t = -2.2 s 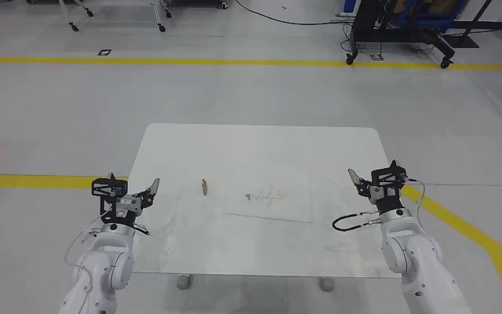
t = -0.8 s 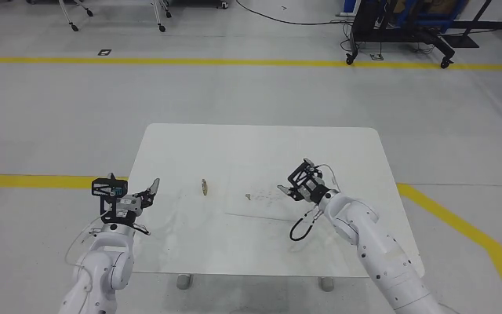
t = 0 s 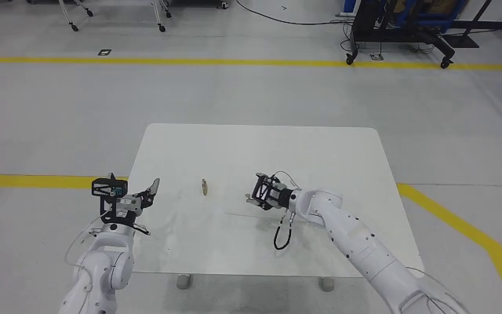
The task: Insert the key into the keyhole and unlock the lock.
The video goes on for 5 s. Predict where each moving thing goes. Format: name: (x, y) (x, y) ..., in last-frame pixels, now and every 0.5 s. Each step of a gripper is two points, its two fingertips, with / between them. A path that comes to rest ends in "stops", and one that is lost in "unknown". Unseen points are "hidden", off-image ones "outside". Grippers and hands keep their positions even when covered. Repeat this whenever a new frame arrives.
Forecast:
small metal key: (248, 196) hidden hidden hidden hidden hidden hidden hidden hidden (246, 170) (238, 168)
robot's left gripper: (113, 175)/(164, 181) (113, 175)/(164, 181) (113, 175)/(164, 181) (117, 174)/(168, 182) (193, 156)/(230, 185) (201, 160)/(232, 188) (205, 162)/(233, 190) (200, 155)/(232, 182) (185, 146)/(224, 169) (198, 161)/(220, 171) (222, 161)/(218, 165)
robot's right gripper: (247, 204)/(259, 174) (244, 198)/(248, 186) (243, 190)/(243, 190) (242, 190)/(242, 190) (234, 192)/(234, 192) (239, 184)/(239, 184) (238, 186)/(238, 186) (243, 175)/(243, 175) (242, 170)/(243, 170) (249, 164)/(249, 164) (231, 164)/(232, 163)

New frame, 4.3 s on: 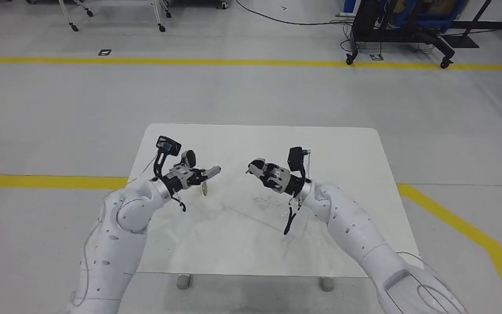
small metal key: (249, 171) (241, 169) (234, 167) (228, 166) (226, 165) (224, 165) (223, 168) (222, 171) (226, 183) (231, 190) (233, 192)
robot's left gripper: (195, 155)/(222, 171) (217, 173)/(228, 183) (224, 163)/(223, 167) (227, 165)/(227, 167) (227, 167)/(227, 167) (226, 168)/(226, 168) (227, 167)/(226, 167) (220, 175)/(220, 175) (223, 185)/(223, 186) (230, 191)/(230, 192) (232, 193)/(232, 193)
robot's right gripper: (248, 165)/(248, 165) (244, 163)/(244, 163) (228, 159)/(228, 158) (229, 158)/(229, 158) (227, 160)/(227, 160) (226, 163)/(228, 157) (230, 170)/(234, 156) (242, 181)/(249, 166) (239, 184)/(245, 174) (234, 192)/(238, 183) (232, 188)/(233, 186)

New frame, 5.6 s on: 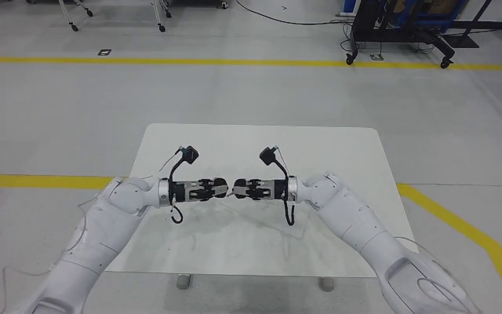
small metal key: (231, 193) (242, 176) stops
robot's left gripper: (230, 189)/(230, 189) (190, 162)/(211, 169) (189, 172)/(221, 179) (194, 176)/(220, 181) (206, 180)/(206, 180) (205, 182)/(206, 182) (197, 185)/(213, 189) (203, 187)/(205, 188) (195, 186)/(214, 192) (202, 189)/(203, 189) (203, 187)/(204, 187)
robot's right gripper: (232, 189)/(232, 189) (246, 169)/(246, 169) stops

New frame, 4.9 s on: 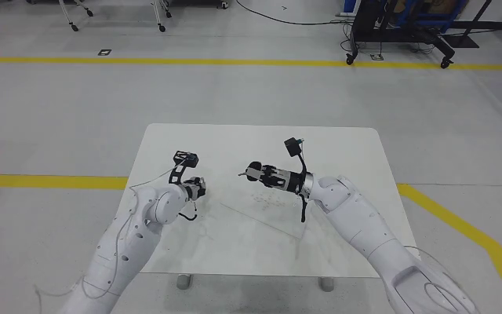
small metal key: (244, 173) (244, 173) (244, 173) (244, 173) (244, 173) (244, 173) (244, 173) (244, 173) (244, 170) (243, 153) (240, 146)
brass padlock: (202, 185) (203, 187) (203, 186) (202, 186) (203, 185) (203, 185) (204, 186) (206, 184) (211, 163) (219, 160) (221, 155)
robot's left gripper: (203, 185)/(204, 185) (203, 187)/(205, 188) (201, 186)/(208, 188) (201, 185)/(202, 185) (200, 182)/(201, 182) (202, 183)/(203, 183) (199, 181)/(211, 184) (201, 183)/(201, 184) (208, 158)/(208, 158) (225, 157)/(225, 157) (228, 151)/(228, 151)
robot's right gripper: (246, 169)/(246, 169) (246, 169)/(246, 169) (246, 169)/(246, 169) (246, 169)/(246, 169) (246, 169)/(246, 169) (246, 169)/(246, 169) (246, 169)/(246, 169) (246, 169)/(246, 169) (246, 169)/(246, 169) (247, 144)/(247, 144) (246, 142)/(246, 142)

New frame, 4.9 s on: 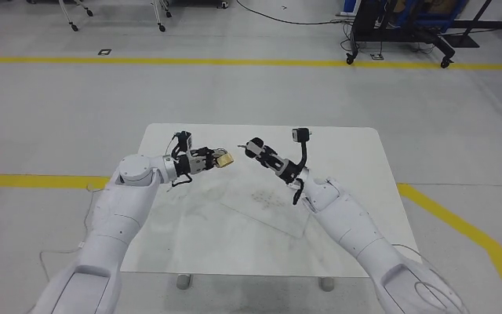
small metal key: (243, 146) (230, 147) (225, 144) (224, 144) (221, 144) (220, 144) (221, 145) (221, 144) (221, 143) (220, 144) (220, 148)
brass padlock: (223, 159) (213, 140) (211, 137) (213, 137) (213, 137) (212, 136) (214, 137) (212, 138) (210, 139) (210, 142) (212, 147)
robot's left gripper: (228, 154)/(228, 153) (218, 134)/(218, 134) (215, 129)/(215, 129) (216, 130)/(216, 130) (216, 129)/(216, 128) (216, 128)/(216, 128) (216, 129)/(216, 129) (216, 133)/(216, 133) (215, 134)/(215, 133) (212, 137)/(212, 137) (220, 145)/(219, 145)
robot's right gripper: (247, 142)/(247, 142) (234, 143)/(234, 143) (230, 142)/(230, 142) (228, 141)/(228, 141) (225, 141)/(225, 141) (220, 144)/(220, 144) (222, 144)/(223, 144) (223, 146)/(223, 146) (224, 141)/(227, 143) (225, 143)/(233, 148) (221, 155)/(219, 155)

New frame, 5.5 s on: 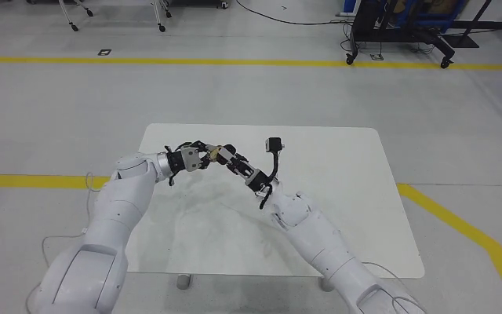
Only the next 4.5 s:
small metal key: (220, 152) (217, 152) (217, 155) (216, 158) (216, 157) (214, 159) (211, 159) (209, 158) (206, 162) (257, 188)
brass padlock: (213, 152) (212, 144) (213, 148) (212, 151) (211, 149) (212, 149) (210, 148) (206, 146) (206, 148) (251, 181)
robot's left gripper: (223, 148)/(223, 148) (219, 139)/(219, 139) (218, 140)/(218, 140) (221, 146)/(221, 145) (220, 143)/(219, 143) (220, 143)/(220, 143) (223, 145)/(223, 144) (213, 134)/(213, 134) (216, 136)/(216, 135) (249, 172)/(249, 172)
robot's right gripper: (220, 147)/(220, 147) (216, 150)/(216, 151) (221, 153)/(216, 161) (215, 156)/(212, 161) (217, 151)/(213, 158) (213, 156)/(209, 163) (212, 157)/(212, 157) (217, 152)/(216, 153) (246, 135)/(224, 156) (312, 133)/(287, 137)

